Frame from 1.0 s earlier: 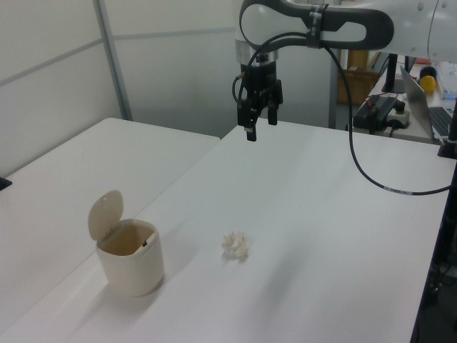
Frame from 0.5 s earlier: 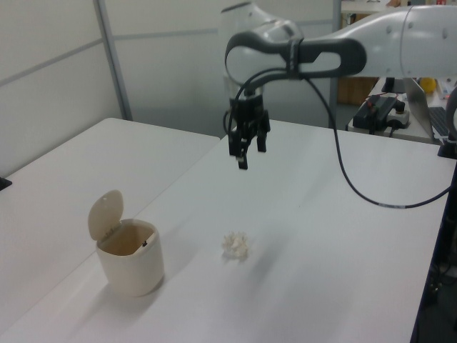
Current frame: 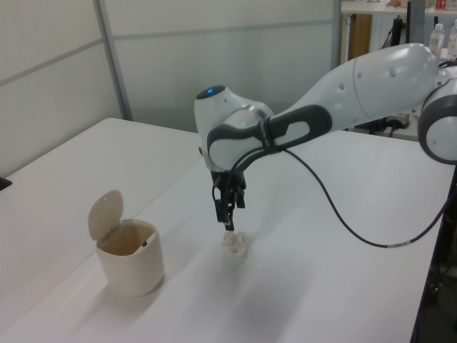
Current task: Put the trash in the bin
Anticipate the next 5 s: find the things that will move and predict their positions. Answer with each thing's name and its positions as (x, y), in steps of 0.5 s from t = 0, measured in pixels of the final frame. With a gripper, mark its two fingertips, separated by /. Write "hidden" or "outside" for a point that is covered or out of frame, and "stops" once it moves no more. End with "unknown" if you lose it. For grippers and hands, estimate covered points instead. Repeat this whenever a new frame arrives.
crumpled white paper: (235, 245) (236, 242) (228, 235) (207, 216) (173, 201) (134, 222) (135, 258) stops
gripper: (241, 208)/(231, 229) (236, 228)/(229, 243) (232, 238)/(230, 242) (219, 198)/(219, 198) (174, 197)/(174, 197) (140, 214)/(139, 215) (152, 219)/(140, 230) (219, 180)/(201, 198) (263, 135)/(246, 151) (265, 140)/(247, 157) (266, 141)/(249, 158)

